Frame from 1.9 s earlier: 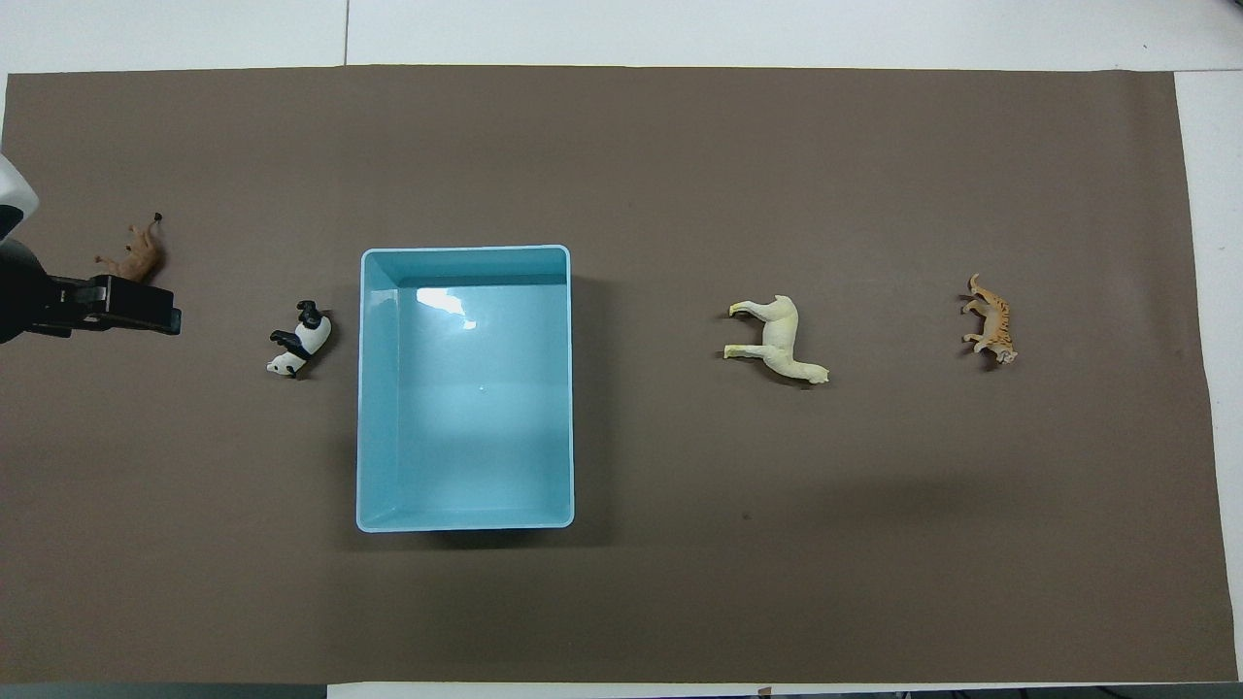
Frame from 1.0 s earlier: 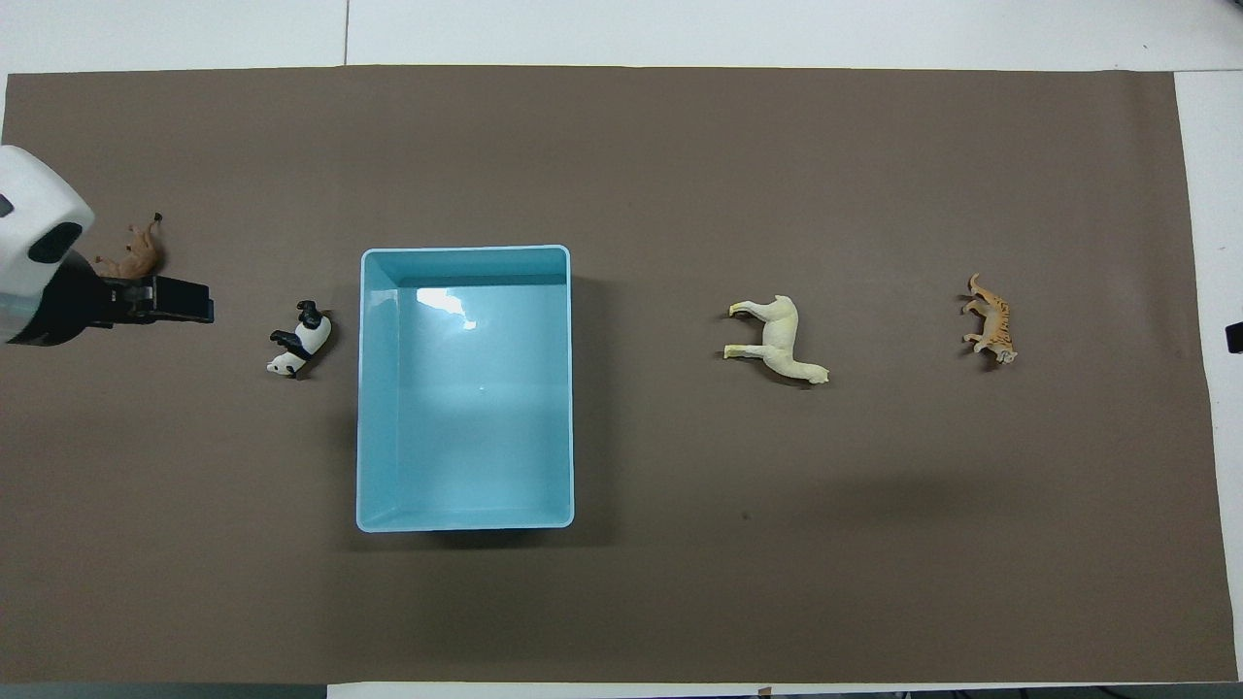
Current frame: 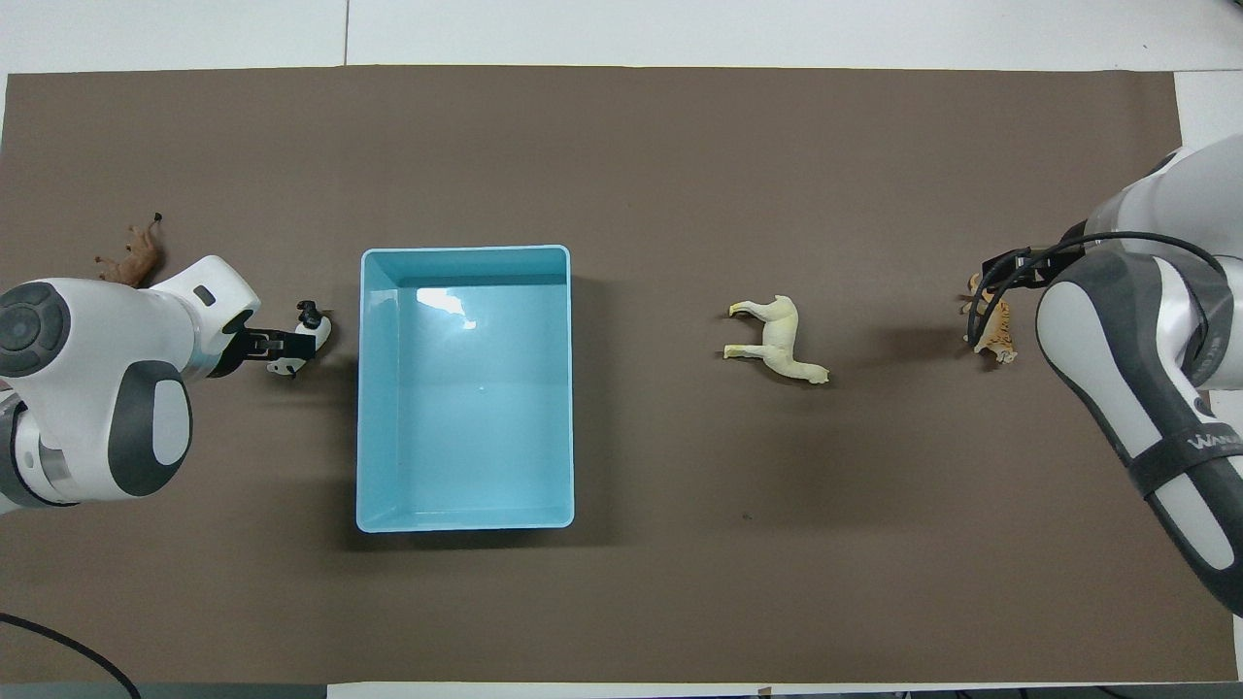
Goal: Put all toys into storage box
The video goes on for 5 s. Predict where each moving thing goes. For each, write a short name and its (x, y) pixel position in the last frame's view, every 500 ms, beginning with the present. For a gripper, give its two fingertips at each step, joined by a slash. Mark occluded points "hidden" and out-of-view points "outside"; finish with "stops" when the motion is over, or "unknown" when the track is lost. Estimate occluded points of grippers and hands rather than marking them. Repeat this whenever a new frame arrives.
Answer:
toy panda: (301, 340) (299, 339) (288, 336) (273, 315) (273, 294) (413, 371) (515, 427) (515, 427) hidden hidden hidden
orange toy tiger: (991, 322) (991, 322) (991, 322) (991, 322) (994, 319) (1020, 296) (985, 261) (716, 202) (532, 283) (418, 342) (416, 344)
robot's left gripper: (304, 343)/(235, 342) (319, 355)/(255, 353) (301, 348)/(279, 348) (264, 323)/(239, 323) (369, 317)/(341, 323) (450, 336)/(401, 349) (237, 290)/(152, 303) (123, 265)/(41, 266) (132, 257)/(59, 252) (140, 277)/(70, 273) (144, 274)/(75, 269)
robot's right gripper: (1071, 283)/(992, 283) (1045, 299)/(972, 304) (1029, 308)/(959, 314) (1027, 314)/(960, 315) (1005, 318)/(968, 317) (1004, 313)/(977, 312) (1037, 259)/(1004, 255) (741, 203)/(709, 185) (488, 263)/(460, 244) (478, 316)/(424, 263) (679, 281)/(611, 226)

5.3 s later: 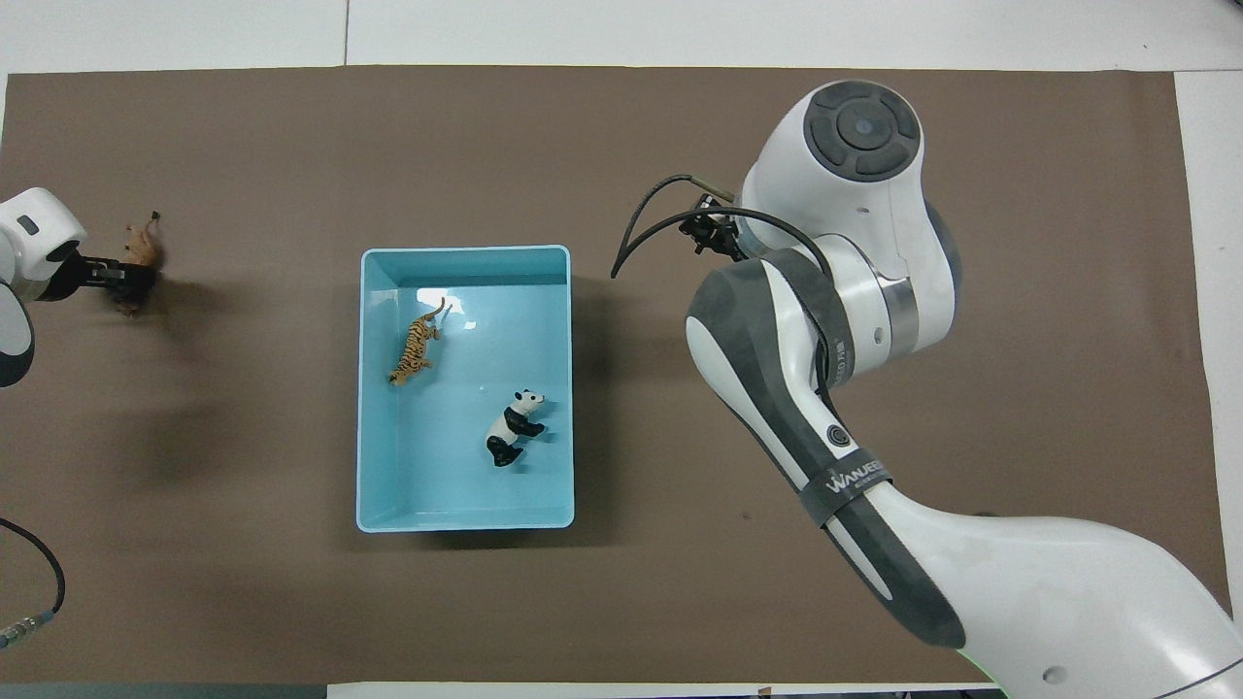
brown toy lion: (132, 270) (128, 263) (136, 252) (198, 257) (489, 363) stops
cream toy horse: hidden (779, 340) (779, 340) (779, 340) (779, 340) (784, 339) (761, 317) (601, 205) (439, 316) (455, 340) (458, 340)
robot's left gripper: (145, 274)/(88, 270) (133, 272)/(99, 269) (142, 261)/(104, 263) (342, 286)/(301, 297) (443, 327)/(365, 351) (343, 292)/(259, 314) (164, 282)/(73, 288) (143, 302)/(38, 312) (124, 315)/(17, 329) (115, 281)/(10, 298) (116, 274)/(13, 292)
robot's right gripper: (771, 286)/(705, 246) (819, 329)/(751, 312) (827, 329)/(758, 321) (820, 325)/(752, 320) (820, 333)/(753, 330) (799, 331)/(769, 329) (756, 257)/(719, 243) (506, 234)/(473, 211) (477, 301)/(417, 248) (648, 243)/(584, 172) (984, 184)/(892, 164)

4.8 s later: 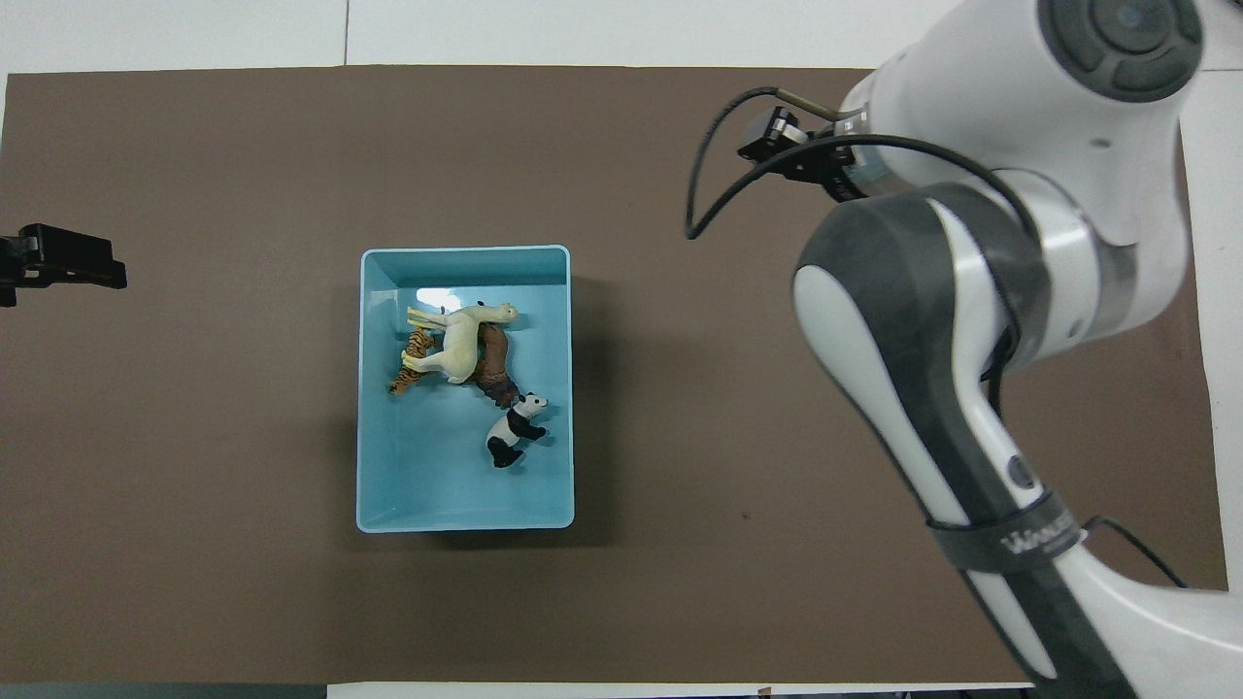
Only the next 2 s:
robot's right gripper: (847, 211)/(764, 169) (1168, 161)/(1067, 162) outside/(1187, 262) outside outside

